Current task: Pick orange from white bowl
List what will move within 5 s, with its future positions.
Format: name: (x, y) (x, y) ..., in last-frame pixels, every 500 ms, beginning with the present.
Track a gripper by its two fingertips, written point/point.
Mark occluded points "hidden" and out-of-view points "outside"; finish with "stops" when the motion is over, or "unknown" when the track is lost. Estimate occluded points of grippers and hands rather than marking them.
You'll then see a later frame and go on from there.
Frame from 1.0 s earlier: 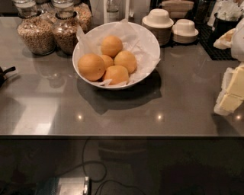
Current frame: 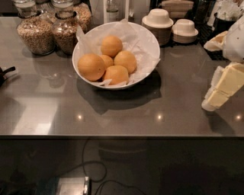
robot gripper: (207, 108)/(205, 46) (170, 89)/(166, 34) (141, 74)/(138, 19) (116, 69)/(118, 17) (107, 67)/(111, 16) (91, 74)/(102, 24) (69, 79)/(86, 34) (66, 83)/(85, 40) (66, 86)/(88, 44) (69, 85)/(92, 47) (73, 79)/(93, 50)

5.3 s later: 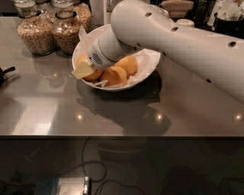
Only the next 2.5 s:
large orange: (89, 67) (90, 65) (93, 61) (103, 52) (107, 53) (108, 58)
robot gripper: (76, 76)/(94, 53) (77, 74)/(94, 51) (80, 68)/(96, 47) (89, 59)/(104, 37) (92, 65)/(106, 36) (92, 73)/(106, 39)

